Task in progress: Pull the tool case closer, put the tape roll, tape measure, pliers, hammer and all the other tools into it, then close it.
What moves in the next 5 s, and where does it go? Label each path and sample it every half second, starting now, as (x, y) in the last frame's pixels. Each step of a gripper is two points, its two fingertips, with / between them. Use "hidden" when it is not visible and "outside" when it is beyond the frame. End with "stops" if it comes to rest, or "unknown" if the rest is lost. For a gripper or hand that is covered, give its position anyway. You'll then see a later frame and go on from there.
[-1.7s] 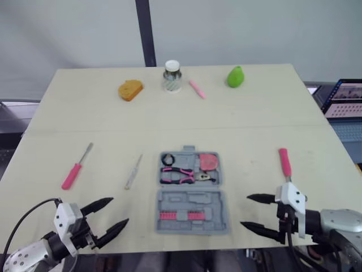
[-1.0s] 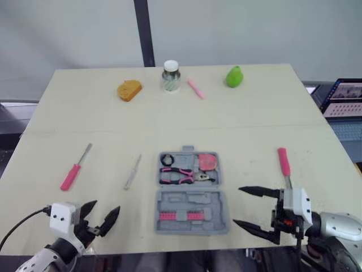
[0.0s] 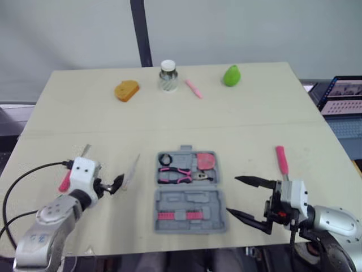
clear tester screwdriver: (131, 172) (129, 173) (129, 173) (127, 169) (127, 169) (152, 181) (174, 194) (178, 196) (177, 193) (178, 194) (177, 188)
left gripper: (100, 168)/(124, 174) (114, 173)/(137, 176) (121, 175)/(140, 175) (122, 171)/(133, 171) (124, 170)/(129, 173) (145, 182)/(149, 188) (168, 192)/(170, 198) (175, 193)/(177, 199) (175, 191)/(176, 197) (175, 192)/(177, 198) (174, 186)/(176, 191)
right gripper: (234, 177)/(226, 209) (236, 178)/(226, 208) (237, 178)/(227, 207) (238, 177)/(227, 205) (239, 176)/(229, 205) (235, 182)/(228, 212) (235, 187)/(228, 218) (235, 192)/(229, 225) (239, 197)/(232, 228) stops

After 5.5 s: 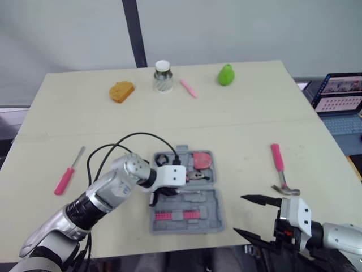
left gripper: (176, 189)/(178, 194) (178, 189)/(179, 194) (178, 190)/(178, 196) (181, 182)/(184, 201) (181, 188)/(183, 191) (179, 188)/(180, 190) (180, 189)/(181, 191) (181, 189)/(182, 192) stops

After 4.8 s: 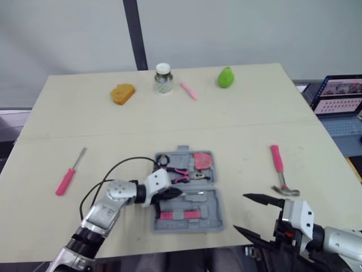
left gripper: (182, 191)/(182, 193) (183, 191)/(183, 193) (183, 192)/(184, 194) (181, 190)/(181, 192) (143, 194)/(144, 196) (109, 206)/(120, 218) (97, 211)/(116, 230) (96, 207)/(116, 224) (96, 202)/(118, 215) (116, 200)/(133, 222) (137, 198)/(148, 229)
right gripper: (243, 195)/(233, 226) (244, 195)/(235, 225) (244, 194)/(234, 224) (244, 192)/(234, 223) (242, 192)/(233, 222) (242, 197)/(234, 226) (242, 199)/(235, 228) (238, 194)/(231, 223) (232, 185)/(225, 215) (260, 181)/(243, 203) (288, 177)/(262, 191)

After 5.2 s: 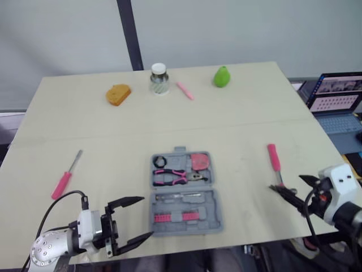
pink-handled hammer: (277, 169) (278, 169) (277, 168) (277, 168) (277, 168) (281, 169) (266, 172) (240, 188) (216, 197) (198, 210) (190, 211)
left gripper: (145, 198)/(154, 232) (139, 194)/(150, 223) (136, 197)/(149, 226) (137, 196)/(150, 225) (136, 196)/(150, 224) (137, 196)/(150, 224) (132, 196)/(144, 227) (120, 210)/(129, 244) (112, 222)/(122, 256) (104, 227)/(114, 261) (101, 229)/(112, 263)
right gripper: (299, 176)/(269, 186) (296, 169)/(273, 173) (294, 176)/(275, 178) (293, 179)/(275, 181) (286, 181)/(279, 182) (287, 181)/(282, 182) (280, 181)/(276, 185) (261, 192)/(259, 196) (236, 198)/(235, 202) (219, 207)/(218, 212) (211, 208)/(210, 213)

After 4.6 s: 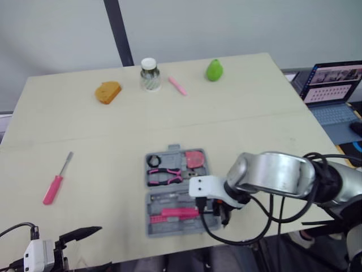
pink-handled hammer: (195, 212) (189, 211) (183, 210) (178, 209) (177, 207) stops
left gripper: (102, 227)/(113, 262) (101, 229)/(111, 264) (99, 231)/(110, 266) (98, 233)/(109, 267) (98, 234)/(110, 268) (99, 234)/(111, 269) (99, 233)/(111, 268) (101, 230)/(113, 263) (103, 226)/(115, 259) stops
right gripper: (216, 210)/(215, 214) (209, 208)/(209, 213) (202, 207)/(202, 212) (196, 205)/(196, 210) (195, 204)/(195, 208) (196, 199)/(196, 207) (193, 196)/(194, 213) (187, 196)/(188, 207) (181, 196)/(181, 202) stops

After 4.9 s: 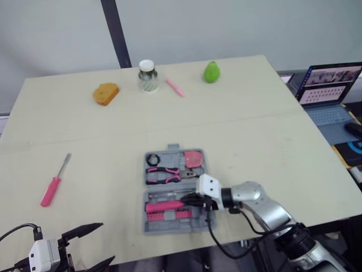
clear tester screwdriver: (171, 194) (170, 194) (170, 196) (170, 196) (170, 197) (170, 198) (171, 197) (178, 194) (185, 193) stops
pink-handled hammer: (178, 205) (177, 205) (176, 205) (176, 206) (176, 207) (176, 208) (177, 208) (183, 205) (190, 203) stops
left gripper: (103, 224)/(115, 256) (103, 224)/(115, 256) (105, 225)/(117, 257) (105, 224)/(117, 256) (105, 223)/(117, 255) (106, 222)/(118, 255) (117, 209)/(128, 240) (123, 201)/(133, 230) (124, 198)/(136, 226) (107, 193)/(125, 213) (74, 198)/(99, 206)
right gripper: (180, 198)/(181, 201) (178, 199)/(179, 201) (177, 199)/(177, 202) (176, 199)/(177, 201) (175, 200)/(176, 202) (175, 201)/(176, 203) (192, 184)/(192, 187) (205, 181)/(205, 184) (211, 183)/(212, 186) (226, 188)/(224, 206) (230, 186)/(224, 217)

